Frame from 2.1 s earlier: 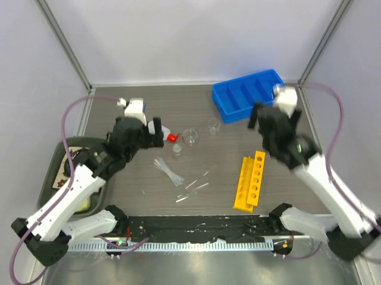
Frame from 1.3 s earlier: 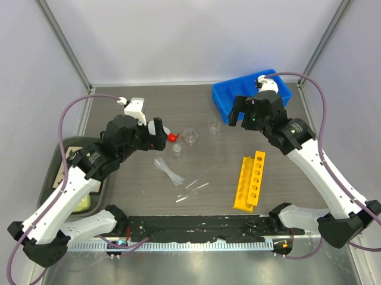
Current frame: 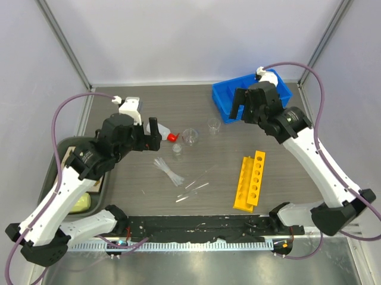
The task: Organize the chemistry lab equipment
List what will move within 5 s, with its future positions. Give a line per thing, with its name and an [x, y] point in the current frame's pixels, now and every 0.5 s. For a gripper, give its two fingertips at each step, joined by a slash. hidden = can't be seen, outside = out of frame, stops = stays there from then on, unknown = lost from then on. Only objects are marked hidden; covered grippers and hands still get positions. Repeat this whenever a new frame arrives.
long clear glass test tube: [201, 177] [201, 177] [201, 177] [201, 177] [201, 177] [201, 177] [203, 176] [208, 164] [215, 158] [215, 176] [213, 176]
robot's left gripper: [137, 134]/[161, 136] [149, 134]/[172, 137] [178, 158]/[196, 166] [188, 165]/[203, 178] [191, 167]/[204, 180] [194, 171]/[204, 181] [200, 177]/[203, 179] [207, 161]/[210, 164] [215, 161]/[217, 164] [216, 176]/[217, 178] [214, 174]/[215, 176]
robot's right gripper: [234, 111]/[258, 114] [240, 119]/[265, 121] [245, 140]/[269, 140] [246, 153]/[270, 153] [247, 156]/[271, 157] [247, 158]/[271, 158] [247, 159]/[270, 159] [248, 157]/[272, 158] [243, 166]/[262, 162] [231, 164]/[244, 159] [228, 161]/[236, 158]

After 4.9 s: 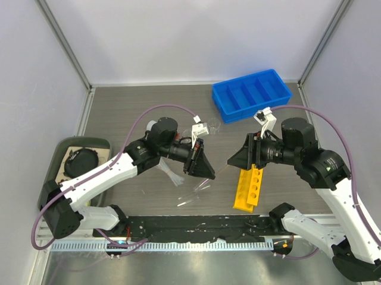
long clear glass test tube: [213, 176] [213, 176] [213, 174] [219, 167] [237, 155] [262, 143] [264, 144] [263, 147] [264, 149] [265, 152] [263, 155]
robot's left gripper: [214, 174]/[215, 177] [215, 174]/[215, 176] [215, 174]/[215, 176] [215, 159]/[217, 165] [196, 139]/[209, 147] [162, 152]/[178, 159] [150, 157]/[171, 165] stops
robot's right gripper: [228, 161]/[236, 158] [226, 159]/[232, 157] [225, 157]/[228, 156] [230, 156]/[233, 155] [245, 136]/[250, 136] [266, 130]/[272, 131] [266, 134]/[271, 134] [266, 137]/[271, 138] [267, 142]/[273, 142] [269, 144]/[275, 144] [266, 145]/[272, 146]

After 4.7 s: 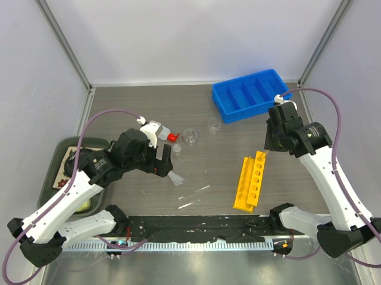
long clear glass test tube: [265, 153] [261, 157] stops
long clear glass test tube: [194, 192] [194, 192] [194, 192] [194, 192] [194, 192] [194, 192] [194, 192] [194, 192] [194, 192] [194, 192] [203, 182]
robot's left gripper: [152, 159]/[172, 166] [152, 159]/[172, 166] [152, 160]/[172, 167] [154, 158]/[174, 165] [158, 157]/[178, 165] [178, 163]/[194, 172] [191, 179]/[202, 190] [185, 185]/[195, 194] [186, 190]/[193, 197] [189, 193]/[192, 195] [198, 180]/[201, 182]
robot's right gripper: [268, 145]/[273, 145] [264, 150]/[269, 150] [261, 153]/[266, 153] [261, 152]/[266, 152] [258, 150]/[276, 152] [263, 145]/[282, 147] [257, 153]/[275, 154] [255, 157]/[273, 157] [255, 159]/[271, 159] stops

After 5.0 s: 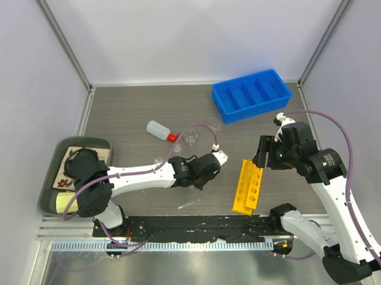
long clear glass test tube: [204, 181] [214, 180] [218, 185] [218, 189] [218, 187] [219, 185] [220, 185] [224, 180] [241, 166] [254, 163] [262, 162]
robot's left gripper: [200, 178]/[203, 181] [212, 174]/[214, 176] [213, 192]/[214, 194] [213, 193]/[213, 195] [213, 190]/[214, 192] [215, 188]/[216, 190] [217, 186]/[217, 188] [213, 163]/[218, 173] [189, 154]/[201, 161] [175, 165]/[188, 172] [174, 166]/[187, 174]
robot's right gripper: [254, 161]/[270, 161] [246, 163]/[261, 163] [233, 165]/[242, 164] [233, 169]/[239, 170] [232, 169]/[237, 170] [231, 169]/[235, 170] [230, 169]/[232, 170] [231, 168]/[233, 168] [247, 152]/[250, 153] [266, 149]/[270, 150] [267, 150]/[271, 151]

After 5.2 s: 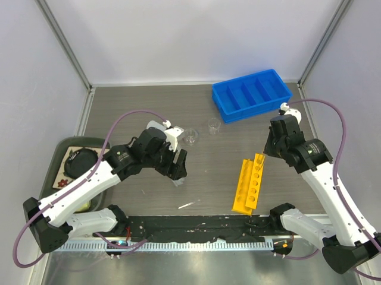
long clear glass test tube: [260, 159] [261, 158] [261, 158] [259, 159] [256, 160] [249, 159] [247, 158] [246, 156] hidden hidden hidden
long clear glass test tube: [262, 162] [263, 166] [262, 166] [261, 168] [257, 170] [250, 169] [249, 170] [248, 169] [244, 175] hidden hidden
yellow test tube rack: [249, 184] [251, 183] [250, 184] [249, 185] [247, 185] [244, 184] [243, 183] [242, 182] [240, 180] [237, 179] [237, 179]
robot's right gripper: [267, 147]/[271, 148] [267, 151]/[271, 152] [268, 150]/[272, 150] [266, 155]/[271, 156] [262, 158]/[266, 158] [253, 160]/[257, 161] [252, 162]/[256, 163] [251, 159]/[255, 160] [244, 159]/[249, 159] [242, 159]/[246, 159] [235, 158]/[249, 158]

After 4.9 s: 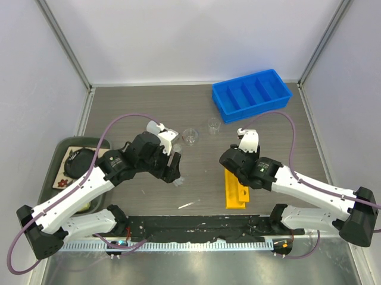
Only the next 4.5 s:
short clear glass test tube: [189, 204] [189, 204] [189, 204] [190, 204] [192, 203] hidden hidden [197, 199] [200, 202] [199, 203]
robot's left gripper: [167, 167]/[180, 175] [168, 171]/[180, 178] [180, 190]/[189, 197] [178, 196]/[187, 203] [180, 199]/[188, 205] [184, 198]/[191, 203] [193, 197]/[198, 201] [190, 201]/[192, 203] [200, 204]/[202, 207] [202, 203]/[203, 206]
robot's right gripper: [236, 159]/[249, 159] [231, 148]/[247, 147] [234, 156]/[250, 154] [236, 166]/[252, 162] [237, 167]/[253, 164] [237, 169]/[253, 166] [239, 170]/[255, 167] [233, 173]/[248, 170] [218, 189]/[229, 185] [203, 192]/[212, 188]

